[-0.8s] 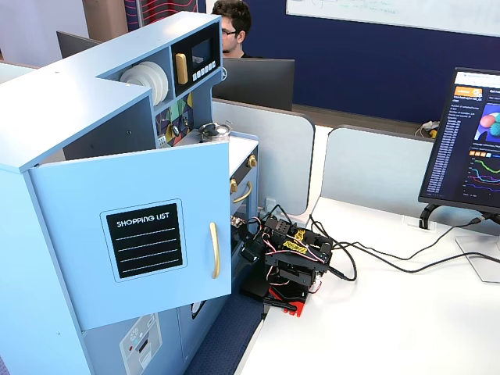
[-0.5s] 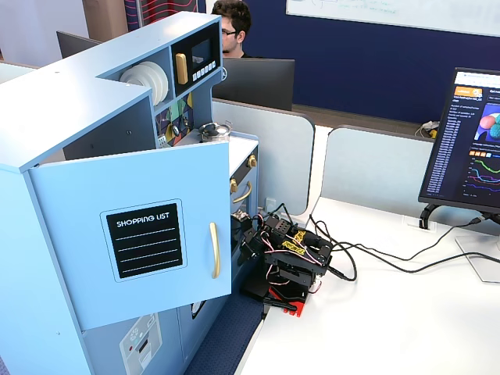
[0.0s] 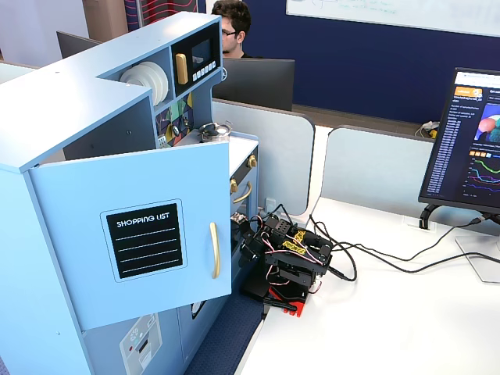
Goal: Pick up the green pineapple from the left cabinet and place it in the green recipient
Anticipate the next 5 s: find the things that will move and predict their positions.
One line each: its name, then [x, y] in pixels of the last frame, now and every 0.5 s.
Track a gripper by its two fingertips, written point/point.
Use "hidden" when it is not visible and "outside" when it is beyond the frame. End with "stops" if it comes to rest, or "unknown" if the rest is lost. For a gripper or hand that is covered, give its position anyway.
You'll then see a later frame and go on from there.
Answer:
black robot gripper: [216, 264]/[214, 259] [206, 262]/[204, 256] [194, 257]/[192, 246] [182, 254]/[180, 237] [169, 252]/[168, 232] [161, 253]/[159, 234] [157, 255]/[155, 239] [154, 256]/[153, 243] [160, 251]/[159, 239] [177, 224]/[178, 213] [181, 165]/[186, 156]

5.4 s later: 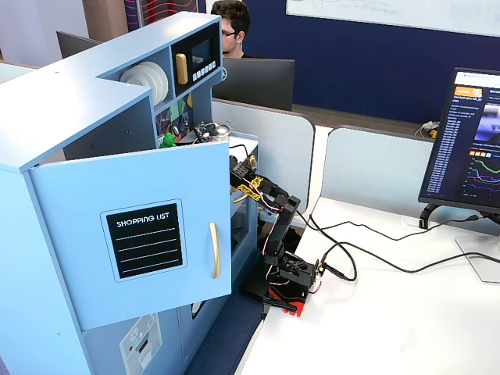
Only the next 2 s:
black robot gripper: [165, 152]/[172, 145] [159, 156]/[166, 148] [158, 159]/[172, 146] [176, 193]/[185, 183] [194, 228]/[198, 220]

